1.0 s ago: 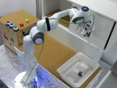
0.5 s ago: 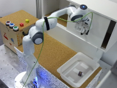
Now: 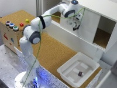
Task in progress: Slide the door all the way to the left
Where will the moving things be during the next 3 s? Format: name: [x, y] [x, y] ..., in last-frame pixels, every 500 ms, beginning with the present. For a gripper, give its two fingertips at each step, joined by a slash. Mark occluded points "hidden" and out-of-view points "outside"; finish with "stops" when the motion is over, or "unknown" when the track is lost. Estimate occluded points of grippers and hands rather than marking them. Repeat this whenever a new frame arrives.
white sliding cabinet door with black handle: [79, 21] [70, 17] [64, 14] [59, 12] [58, 11] stops
gripper: [76, 24]/[74, 23] [67, 19]/[66, 19] [60, 16]/[59, 15] [56, 14]/[55, 13] [55, 14]/[51, 12] [53, 17]/[48, 15] [49, 21]/[44, 19]

